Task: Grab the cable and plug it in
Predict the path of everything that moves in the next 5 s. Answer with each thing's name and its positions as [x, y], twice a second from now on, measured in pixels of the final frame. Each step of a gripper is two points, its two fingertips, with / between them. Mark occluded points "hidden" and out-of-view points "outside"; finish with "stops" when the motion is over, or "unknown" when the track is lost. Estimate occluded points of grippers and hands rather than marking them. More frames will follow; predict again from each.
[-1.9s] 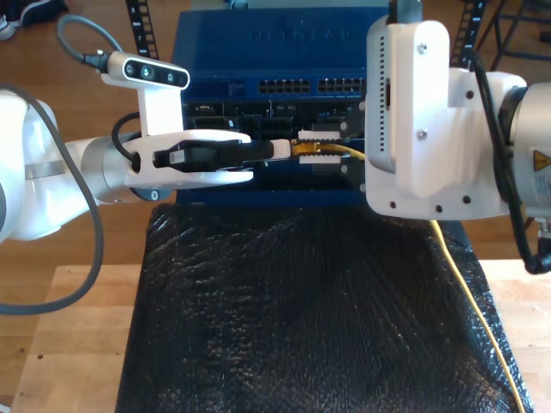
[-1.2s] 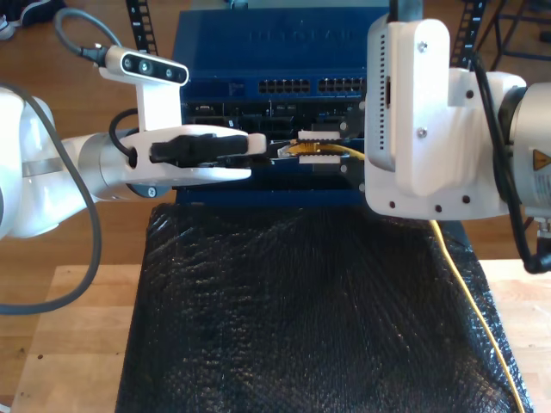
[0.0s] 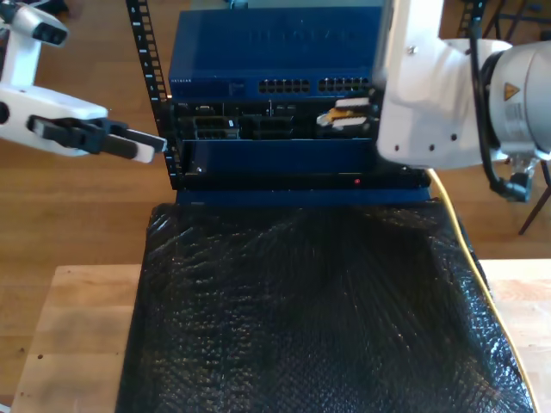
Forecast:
yellow ethernet cable: [452, 215] [489, 226] [501, 244] [491, 246] [481, 250] [476, 251] [475, 252] [472, 252] [467, 252] [461, 253] [456, 253]
robot's left gripper: [155, 148]/[142, 152] [86, 175]/[81, 189] [17, 216]/[13, 249] outside outside outside outside outside outside outside outside
robot's right gripper: [347, 121]/[349, 111] [400, 124]/[401, 115] [416, 149]/[417, 141] [417, 171]/[418, 163] [408, 183]/[409, 175] [405, 187]/[406, 180] [405, 190]/[406, 182] [404, 191]/[405, 184] [397, 190]/[398, 183] [386, 186]/[387, 179] [377, 172]/[378, 165]

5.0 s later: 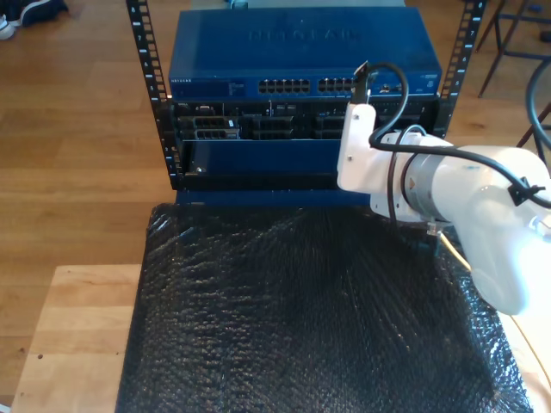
yellow ethernet cable: [456, 253] [456, 257] [456, 262] [462, 255] [463, 253] [461, 251] [466, 255] stops
robot's right gripper: [377, 172]/[378, 165] [369, 185]/[371, 178] [373, 187]/[375, 180] [391, 169]/[393, 163] [381, 160]/[382, 154] [378, 154]/[380, 148] [366, 153]/[366, 146] [357, 146]/[358, 140] [360, 139]/[361, 133] [374, 140]/[376, 133] [375, 135]/[378, 129]

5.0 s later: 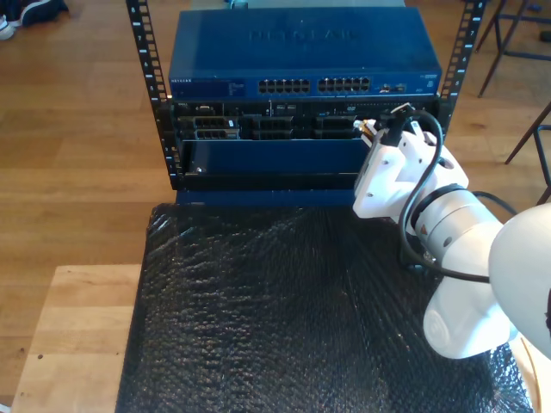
yellow ethernet cable: [469, 254] [467, 248] [461, 237] [455, 226] [457, 228] [459, 228] [457, 227] [454, 224] stops
robot's right gripper: [375, 135]/[378, 129] [377, 129]/[380, 123] [369, 117]/[370, 112] [378, 96]/[380, 91] [383, 96]/[384, 92] [396, 103]/[397, 98] [385, 105]/[386, 100] [377, 101]/[379, 97] stops

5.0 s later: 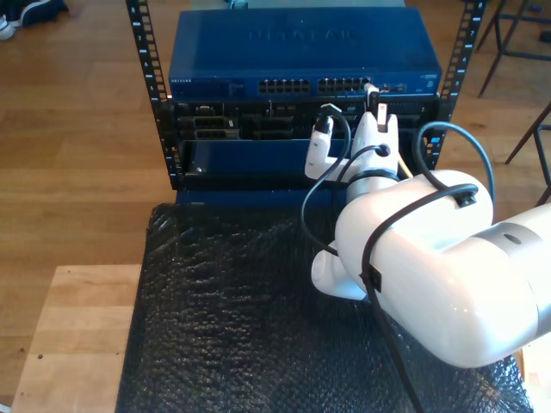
robot's right gripper: [375, 101]/[376, 97] [372, 101]/[373, 96] [373, 101]/[374, 97] [363, 105]/[364, 100] [364, 103]/[365, 99] [368, 102]/[369, 98] [372, 95]/[373, 91] [372, 97]/[374, 92] [372, 99]/[373, 95] [373, 96]/[374, 92] [375, 95]/[376, 91]

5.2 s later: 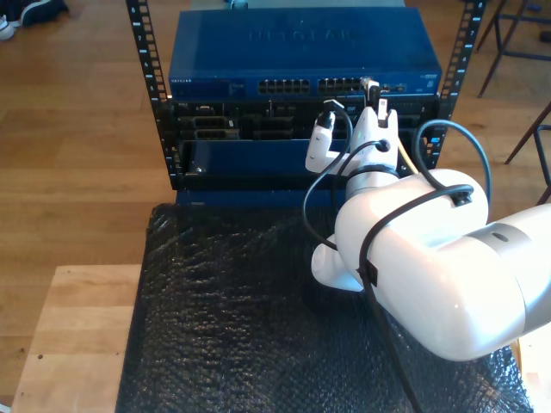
robot's right gripper: [374, 96]/[376, 91] [369, 94]/[370, 90] [363, 92]/[365, 87] [363, 92]/[364, 88] [360, 101]/[364, 90] [371, 102]/[375, 88] [360, 118]/[364, 100] [373, 114]/[379, 92] [403, 134]/[414, 94] [446, 146]/[458, 96] [545, 169]/[547, 118]

